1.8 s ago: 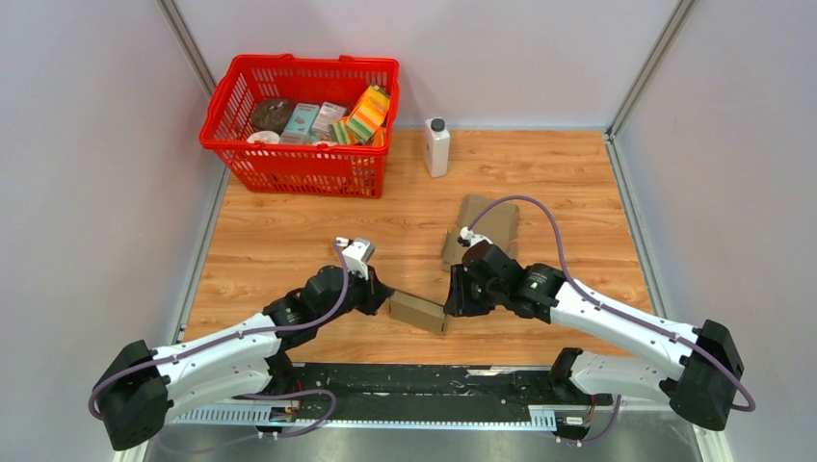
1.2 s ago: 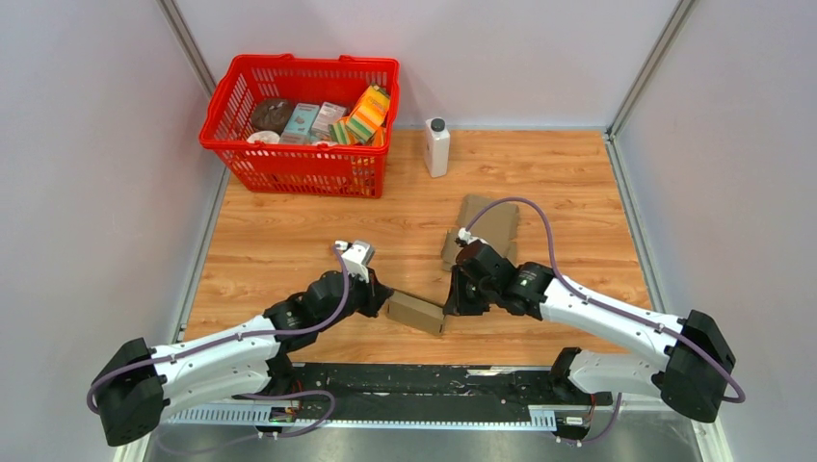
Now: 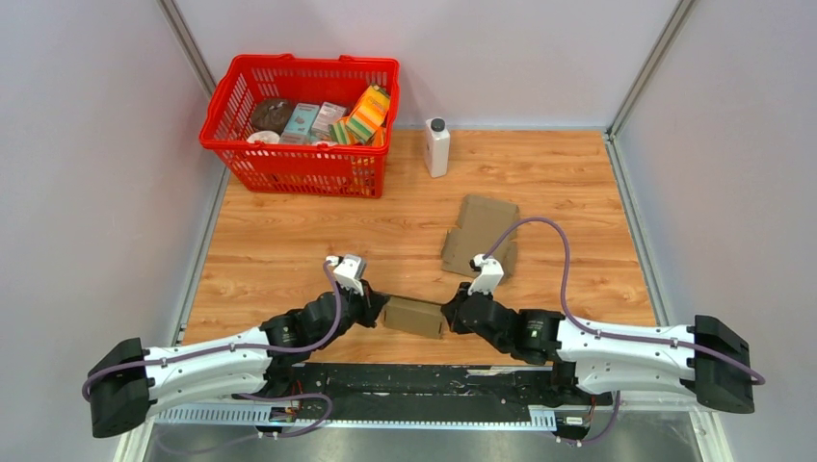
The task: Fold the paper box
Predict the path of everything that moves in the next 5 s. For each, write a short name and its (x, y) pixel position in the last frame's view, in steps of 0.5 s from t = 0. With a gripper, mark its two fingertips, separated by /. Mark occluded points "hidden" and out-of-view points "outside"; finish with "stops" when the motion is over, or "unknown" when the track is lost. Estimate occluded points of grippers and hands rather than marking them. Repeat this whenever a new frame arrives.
small folded cardboard box: (414, 317) (409, 342) (404, 347) (400, 351) (397, 350) (396, 353) (399, 354) (402, 346) (404, 337) (397, 328) (397, 325)
robot's left gripper: (389, 297)/(389, 297) (390, 311)/(390, 311) (387, 314)/(387, 314) (385, 316)/(385, 316) (363, 309)/(380, 312) (354, 322)/(367, 322) (364, 354)/(376, 353) (368, 359)/(380, 354) (375, 329)/(382, 326) (369, 308)/(383, 303) (373, 324)/(384, 320)
robot's right gripper: (443, 310)/(443, 310) (432, 321)/(457, 312) (418, 356)/(439, 326) (413, 353)/(423, 334) (415, 336)/(419, 330) (411, 337)/(423, 320) (400, 347)/(419, 325) (398, 346)/(413, 330) (405, 320)/(408, 319) (396, 314)/(418, 302) (403, 334)/(421, 326)

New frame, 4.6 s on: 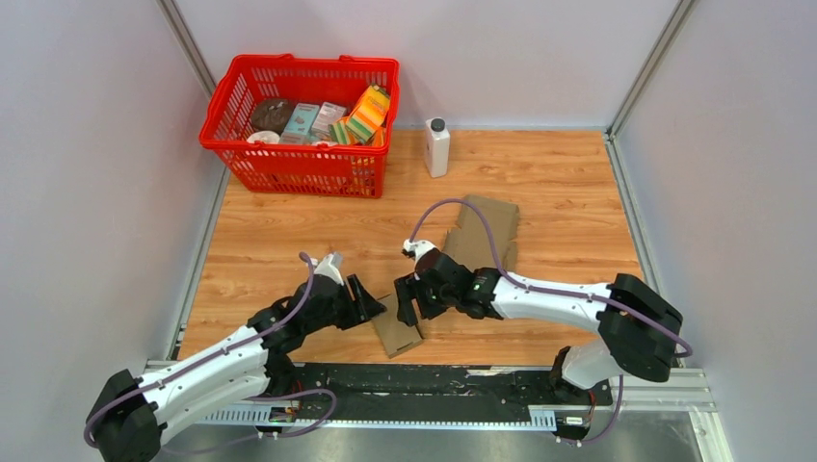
small folded cardboard box: (396, 325) (397, 325) (400, 324) (409, 322) (418, 320) (425, 319) (426, 319) (424, 319) (423, 317) (423, 314) (420, 310)
robot's left gripper: (371, 312)/(385, 307) (377, 327)/(386, 323) (379, 328)/(387, 325) (375, 326)/(388, 321) (383, 324)/(393, 320) (382, 316)/(394, 311) (386, 304)/(392, 305) (415, 302)/(418, 303) (414, 300)/(414, 300) (413, 297)/(413, 297) (411, 294)/(411, 294)
robot's right gripper: (399, 317)/(422, 306) (402, 337)/(416, 330) (404, 334)/(417, 329) (404, 339)/(421, 333) (411, 339)/(416, 338) (379, 302)/(389, 297) (446, 313)/(458, 315) (442, 316)/(447, 317) (441, 315)/(452, 318) (435, 315)/(451, 321) (429, 312)/(443, 319)

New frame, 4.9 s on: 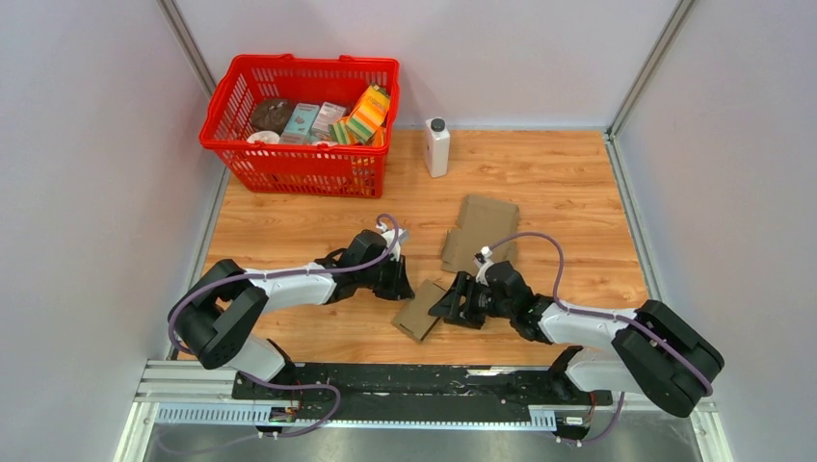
small folded cardboard box: (420, 310) (419, 305) (403, 269) (375, 292) (371, 300) (368, 294) (364, 286) (347, 280) (326, 274) (321, 271) (317, 268)
flat cardboard box blank: (483, 237) (483, 237) (483, 237) (483, 237) (483, 237) (483, 237) (483, 237) (483, 238) (483, 240) (473, 247) (463, 254)
robot's left gripper: (411, 294)/(411, 294) (406, 291)/(407, 291) (345, 265)/(362, 267) (290, 282)/(310, 278) (342, 307)/(342, 307) (358, 313)/(358, 313) (335, 305)/(355, 300) (382, 282)/(405, 294) (343, 272)/(364, 279) (332, 253)/(359, 255) (354, 291)/(376, 291)
robot's right gripper: (429, 311)/(443, 318) (427, 308)/(434, 312) (404, 257)/(411, 257) (372, 315)/(396, 295) (393, 281)/(413, 273) (388, 285)/(393, 282) (399, 254)/(428, 246) (497, 234)/(529, 246) (498, 245)/(521, 253) (497, 268)/(504, 272) (409, 269)/(433, 272)

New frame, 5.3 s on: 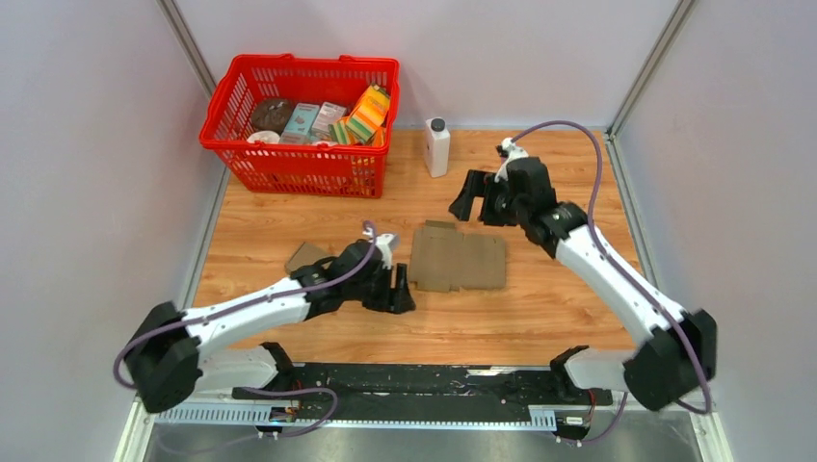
flat cardboard box blank: (457, 258) (461, 258) (455, 256) (444, 254) (442, 264) (438, 277) (432, 279) (427, 288) (427, 302) stops
robot's left gripper: (395, 301)/(414, 304) (443, 296)/(456, 301) (377, 276)/(401, 282) (393, 236)/(416, 240) (391, 238)/(416, 243) (385, 259)/(410, 262) (394, 264)/(405, 265) (392, 269)/(392, 269) (390, 268)/(390, 268) (386, 276)/(386, 276) (383, 274)/(383, 274)
robot's right gripper: (452, 209)/(484, 212) (471, 223)/(496, 230) (450, 273)/(475, 280) (462, 238)/(488, 242) (475, 246)/(475, 246) (475, 264)/(475, 264) (470, 266)/(470, 266) (463, 271)/(464, 271) (453, 248)/(477, 243) (426, 246)/(442, 232) (424, 269)/(426, 266)

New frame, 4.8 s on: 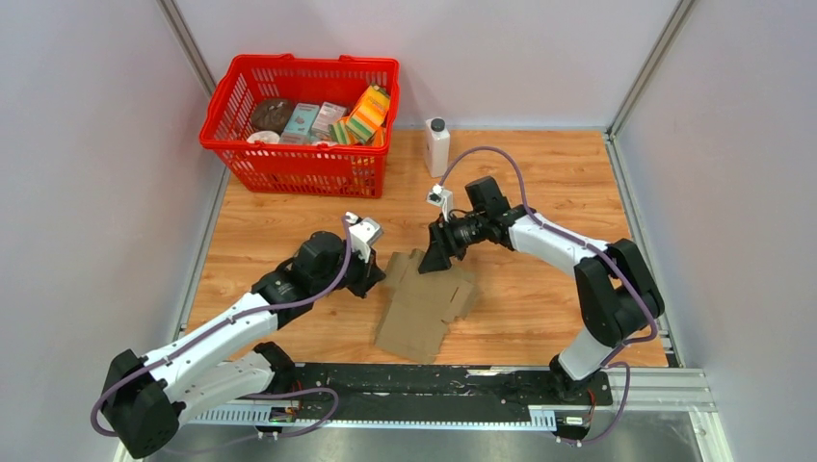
flat cardboard box blank: (424, 304) (417, 298) (413, 296) (411, 294) (408, 292) (409, 292) (415, 298) (421, 306) stops
robot's left gripper: (385, 274)/(385, 274) (382, 264)/(389, 269) (402, 238)/(402, 238) (424, 248)/(424, 248) (359, 264)/(359, 264) (384, 271)/(384, 271) (370, 262)/(383, 266) (403, 246)/(411, 249) (400, 254)/(408, 257) (402, 256)/(402, 256) (398, 258)/(398, 258)
robot's right gripper: (420, 268)/(428, 259) (425, 265)/(425, 265) (424, 264)/(424, 264) (423, 262)/(423, 262) (422, 261)/(422, 261) (422, 258)/(422, 258) (418, 267)/(418, 267) (420, 274)/(420, 274) (420, 273)/(420, 273) (419, 274)/(425, 268) (417, 237)/(440, 251)

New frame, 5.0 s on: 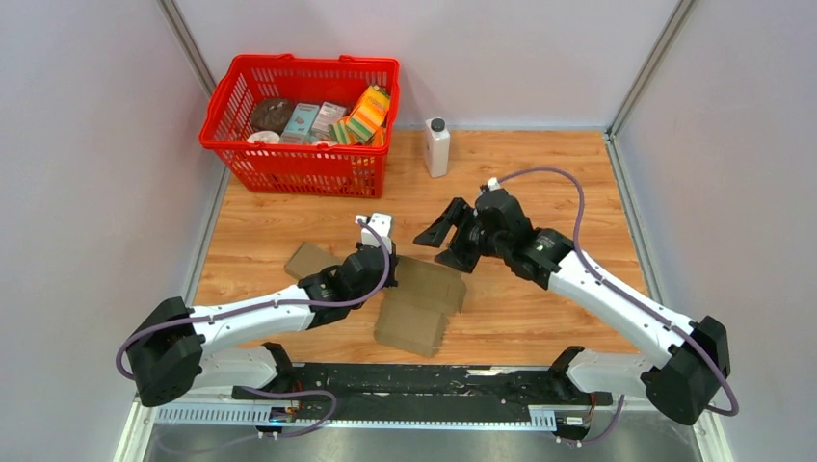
flat cardboard box blank: (419, 304) (420, 299) (428, 295) (437, 294) (441, 292) (445, 289) (446, 288) (444, 290) (447, 290) stops
robot's left gripper: (397, 257)/(397, 257) (393, 254)/(393, 254) (395, 255)/(395, 255) (370, 262)/(384, 266) (376, 286)/(391, 291) (399, 274)/(410, 279) (406, 269)/(414, 271) (400, 274)/(413, 279) (400, 274)/(409, 278) (413, 271)/(415, 272) (414, 272)/(419, 274)
robot's right gripper: (416, 240)/(436, 257) (422, 246)/(428, 263) (420, 251)/(421, 254) (425, 257)/(425, 257) (426, 254)/(426, 254) (427, 254)/(427, 254) (432, 252)/(432, 252) (431, 254)/(431, 254) (430, 254)/(430, 254) (435, 254)/(435, 254) (440, 261)/(440, 261)

